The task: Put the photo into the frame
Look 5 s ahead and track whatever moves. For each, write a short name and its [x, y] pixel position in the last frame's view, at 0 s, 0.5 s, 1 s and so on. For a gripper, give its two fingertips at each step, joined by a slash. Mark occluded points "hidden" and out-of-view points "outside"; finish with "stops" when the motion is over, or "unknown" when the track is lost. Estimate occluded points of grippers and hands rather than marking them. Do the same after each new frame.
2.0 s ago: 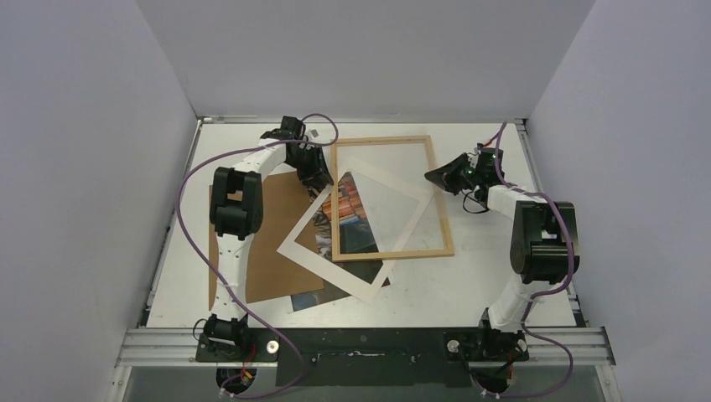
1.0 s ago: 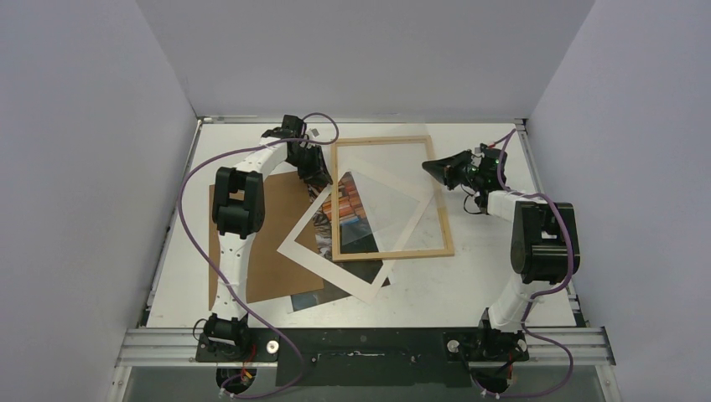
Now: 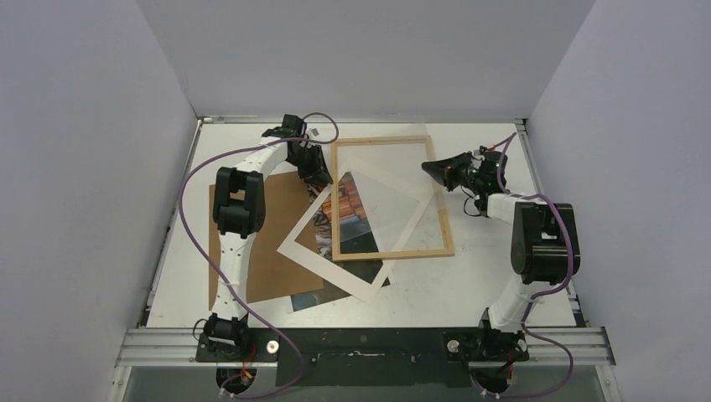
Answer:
robot's right gripper: [423, 164]/[423, 166] [422, 175]/[422, 177] [423, 189]/[424, 191] [413, 190]/[421, 200] [412, 186]/[416, 190] [413, 191]/[415, 192] [414, 193]/[415, 194] [410, 187]/[412, 187] [408, 185]/[410, 186] stops

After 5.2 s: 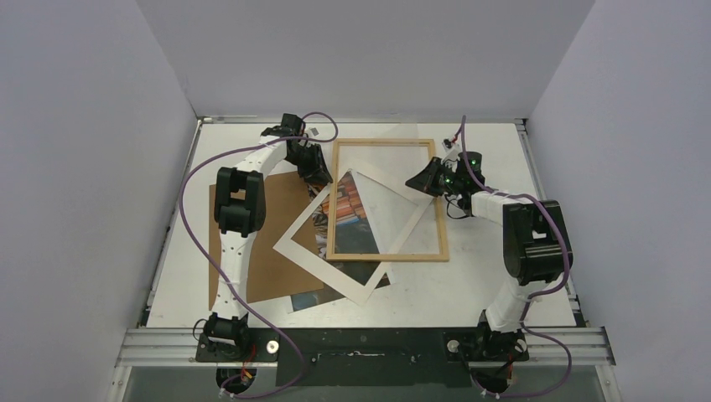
robot's left gripper: [327, 184]/[332, 182] [327, 184]/[332, 182] [327, 184]/[332, 181] [327, 184]/[332, 181] [326, 184]/[332, 181] [324, 182]/[335, 177] [320, 169]/[334, 163] [325, 159]/[339, 153] [329, 155]/[341, 151] [327, 157]/[340, 152] [322, 165]/[337, 159]
robot's right gripper: [406, 183]/[407, 183] [407, 185]/[411, 186] [407, 191]/[416, 195] [408, 190]/[422, 197] [421, 192]/[438, 199] [419, 191]/[438, 196] [407, 167]/[422, 173] [388, 146]/[400, 153] [385, 148]/[397, 154] [390, 149]/[405, 155] [427, 156]/[451, 167]

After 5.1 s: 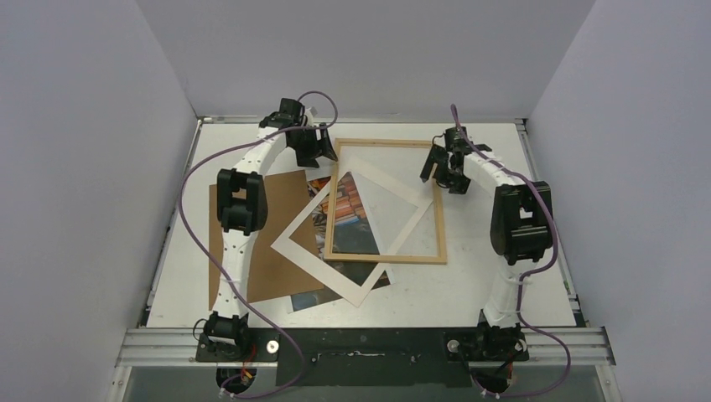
wooden picture frame: [386, 199] [386, 199] [381, 203] [378, 208] [378, 208] [378, 209] [380, 219] [384, 229] stops
clear glazing sheet: [386, 199] [386, 199] [381, 203] [378, 208] [378, 208] [378, 209] [380, 219] [384, 229] stops
white mat border: [354, 225] [354, 225] [346, 228] [341, 229] [341, 229] [341, 230] [340, 236] stops
brown backing board: [262, 237] [262, 237] [257, 237] [250, 237] stops
robot's left gripper: [319, 166]/[337, 159] [316, 182]/[336, 176] [321, 193]/[339, 188] [321, 206]/[338, 202] [326, 161]/[346, 159] [329, 147]/[348, 143] [339, 151]/[350, 148] [346, 165]/[358, 163] [345, 155]/[354, 154] [340, 166]/[347, 164] [341, 166]/[347, 165]
robot's right gripper: [425, 181]/[451, 191] [419, 205]/[444, 216] [415, 224]/[437, 233] [404, 246]/[426, 251] [408, 171]/[432, 179] [424, 158]/[446, 169] [419, 164]/[439, 175] [429, 180]/[451, 190] [410, 149]/[426, 152] [389, 159]/[401, 160] [385, 164]/[398, 165]

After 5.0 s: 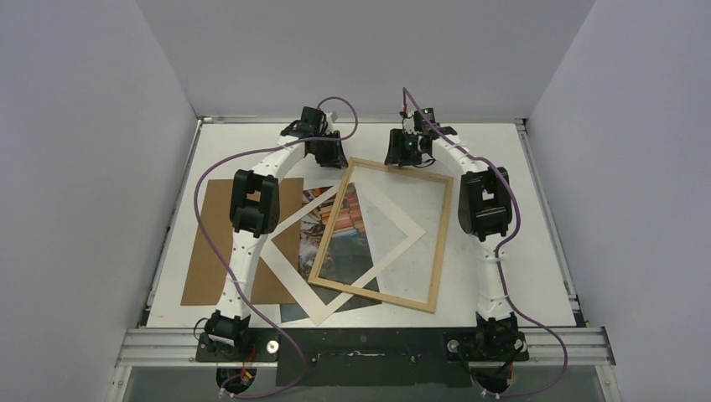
wooden picture frame: [387, 230] [387, 230] [380, 233] [368, 236] [360, 239] [357, 245] [357, 247] [357, 247] [357, 247] [358, 245] [362, 240]
clear glazing sheet: [387, 230] [387, 230] [380, 233] [368, 236] [360, 239] [357, 245] [357, 247] [357, 247] [357, 247] [358, 245] [362, 240]
white mat border: [339, 241] [339, 241] [334, 240] [324, 237] [318, 235] [317, 235] [317, 235] [317, 235] [317, 235] [317, 234] [320, 230]
robot's left gripper: [341, 166]/[347, 165] [342, 166]/[348, 165] [342, 166]/[348, 165] [343, 166]/[348, 165] [343, 167]/[347, 166] [342, 167]/[346, 166] [335, 165]/[343, 162] [306, 180]/[325, 176] [282, 248]/[312, 242] [274, 270]/[305, 260] [279, 287]/[308, 273]
robot's right gripper: [385, 164]/[398, 164] [384, 164]/[397, 164] [384, 167]/[396, 167] [384, 179]/[396, 178] [386, 183]/[397, 181] [384, 187]/[394, 186] [388, 185]/[402, 185] [396, 183]/[410, 184] [396, 188]/[418, 189] stops

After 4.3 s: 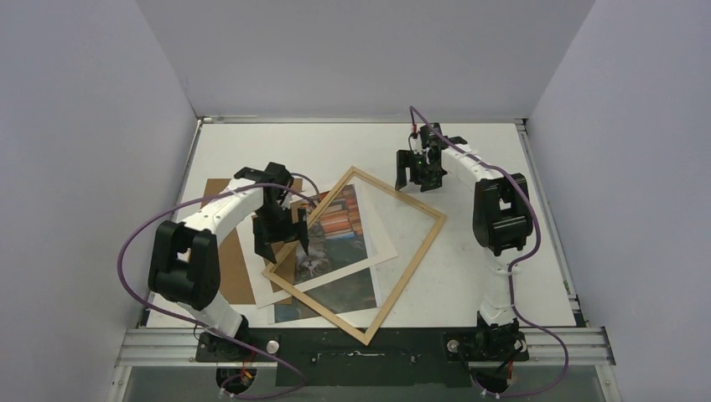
wooden picture frame: [357, 247] [361, 242] [365, 237] [367, 234] [364, 232] stops
clear glazing sheet: [357, 247] [361, 242] [365, 237] [367, 234] [364, 232] stops
white mat border: [317, 235] [319, 231] [322, 227] [323, 223] [323, 221] stops
robot's left gripper: [276, 262]/[307, 254] [276, 289]/[306, 276] [284, 279]/[311, 266] [285, 243]/[310, 233] [280, 220]/[302, 209] [280, 212]/[303, 201] [278, 214]/[301, 205] stops
robot's right gripper: [397, 188]/[421, 190] [395, 184]/[419, 185] [393, 185]/[415, 188] [406, 193]/[428, 198] [407, 207]/[432, 213] [413, 203]/[437, 209] [413, 205]/[433, 211] [415, 210]/[436, 216] [414, 213]/[436, 218] stops

